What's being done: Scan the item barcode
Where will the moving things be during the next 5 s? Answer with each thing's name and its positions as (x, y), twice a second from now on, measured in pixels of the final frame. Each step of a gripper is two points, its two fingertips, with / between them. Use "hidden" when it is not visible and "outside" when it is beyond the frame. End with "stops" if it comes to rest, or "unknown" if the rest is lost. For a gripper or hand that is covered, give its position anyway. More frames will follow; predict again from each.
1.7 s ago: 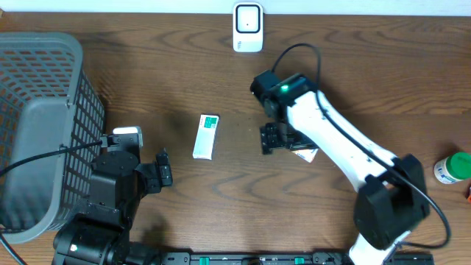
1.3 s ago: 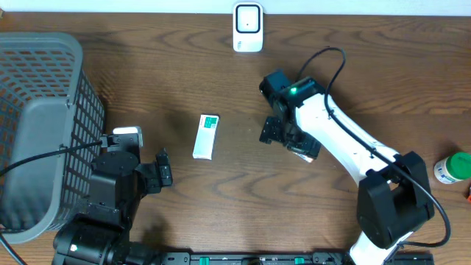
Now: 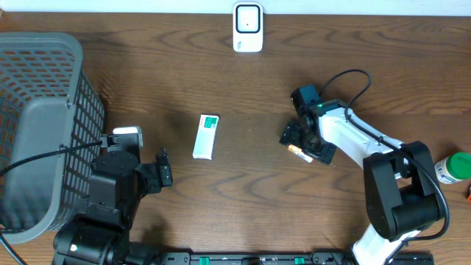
small orange box: (303, 149) (306, 149) (302, 156) (296, 157) (288, 140) (265, 85) (257, 69) (256, 65) hidden hidden hidden
robot's right gripper: (289, 142)/(319, 157) (294, 141)/(317, 153) (293, 149)/(311, 158) (284, 156)/(301, 164) (278, 141)/(295, 148) (259, 65)/(280, 70) (251, 44)/(280, 48) (245, 69)/(274, 71) (246, 59)/(276, 64) (248, 60)/(276, 68) (252, 61)/(271, 67)

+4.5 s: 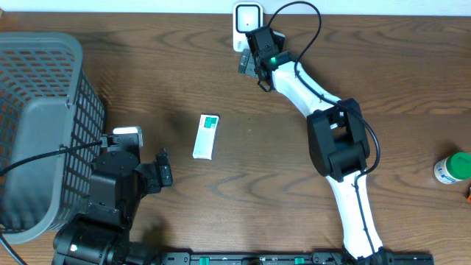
small orange box: hidden hidden (262, 72) (263, 69) hidden hidden hidden hidden (436, 99) (441, 131) (441, 131)
robot's right gripper: (248, 60)/(276, 68) (252, 61)/(271, 67) (259, 71)/(274, 73) (247, 42)/(260, 43) outside (234, 5)/(245, 2) (242, 16)/(253, 11) (353, 43)/(368, 41) (444, 100)/(458, 105) (455, 104)/outside (336, 29)/(372, 40)

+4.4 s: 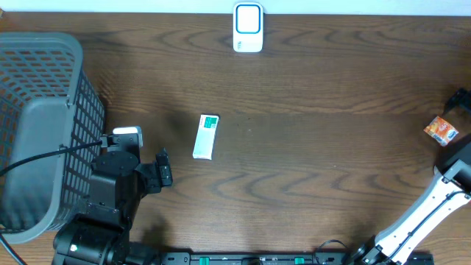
long white and green box: (206, 136) (206, 136) (206, 136) (206, 136) (208, 138) (227, 145) (250, 146) (256, 142) stops
robot's right gripper: (452, 111)/outside (371, 28)/(407, 43) (202, 96)/(236, 100) (187, 116)/(221, 119) (194, 127)/(225, 130) (224, 144)/(238, 144) (247, 136)/(260, 138) (250, 123)/(279, 134) (250, 121)/(281, 122) (256, 118)/(288, 120) (246, 125)/(278, 131)

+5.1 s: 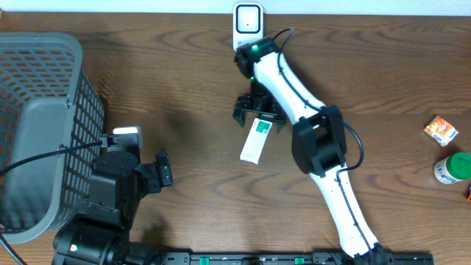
long white and green box: (256, 141) (254, 142) (252, 143) (252, 143) (259, 145) (266, 147) (272, 149) (271, 148) (269, 149) (266, 155) (262, 160)
robot's right gripper: (244, 125)/(276, 131) (234, 129)/(265, 136) (238, 133)/(263, 138) (235, 131)/(264, 135) (241, 133)/(256, 135) (258, 136)/(269, 138) (264, 131)/(288, 148) (265, 125)/(290, 142) (313, 100)/(313, 100) (298, 115)/(298, 115) (281, 133)/(281, 133)

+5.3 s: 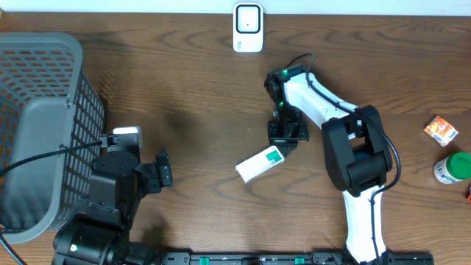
long white and green box: (260, 163) (260, 163) (260, 163) (260, 163) (260, 163) (260, 163) (257, 162) (253, 163) (251, 167) (251, 168) (250, 173)
robot's right gripper: (286, 156)/(286, 156) (286, 154)/(298, 153) (252, 79)/(283, 55) (263, 132)/(266, 96) (276, 162)/(270, 130) (276, 172)/(268, 142) (271, 165)/(265, 141) (268, 164)/(265, 152) (267, 174)/(259, 143) (265, 177)/(255, 154) (260, 175)/(256, 164)

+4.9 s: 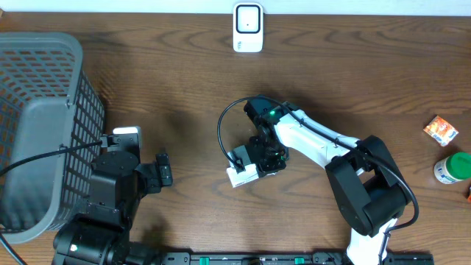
long white and green box: (251, 172) (244, 176) (233, 159) (221, 143) (210, 126) hidden hidden hidden (266, 13) (296, 26) (344, 48)
robot's right gripper: (261, 175)/(256, 164) (250, 182)/(249, 171) (218, 173)/(218, 164) (200, 146)/(201, 138) (214, 134)/(216, 131) (242, 115)/(247, 111) (270, 66)/(278, 61) (287, 35)/(295, 28) (273, 16)/(279, 9) (271, 25)/(273, 18) (285, 42)/(288, 33)

